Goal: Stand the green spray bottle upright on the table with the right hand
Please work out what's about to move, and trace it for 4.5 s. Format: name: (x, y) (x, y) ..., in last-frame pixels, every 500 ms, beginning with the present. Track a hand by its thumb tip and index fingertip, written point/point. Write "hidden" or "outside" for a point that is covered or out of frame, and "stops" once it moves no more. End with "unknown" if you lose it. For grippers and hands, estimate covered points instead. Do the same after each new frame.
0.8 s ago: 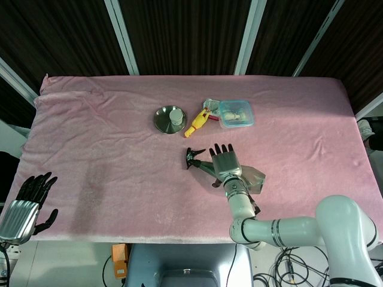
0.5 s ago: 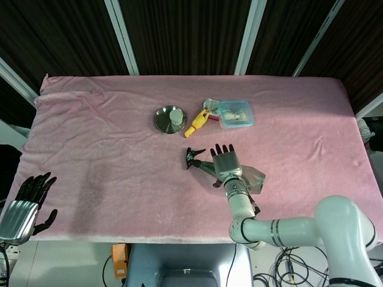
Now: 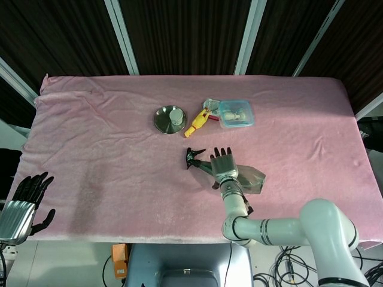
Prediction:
green translucent spray bottle: (232, 173) (235, 182) (224, 168) (217, 157) (230, 155) (228, 161) (228, 165) (231, 167) stops
right robot hand: (213, 187)/(212, 155) (212, 185)/(213, 160) (205, 172)/(210, 151) (203, 161)/(211, 144) (218, 161)/(227, 145) (220, 164)/(230, 147) (221, 169)/(230, 150) (225, 176)/(230, 148) (243, 187)/(250, 148) (294, 208)/(309, 167)

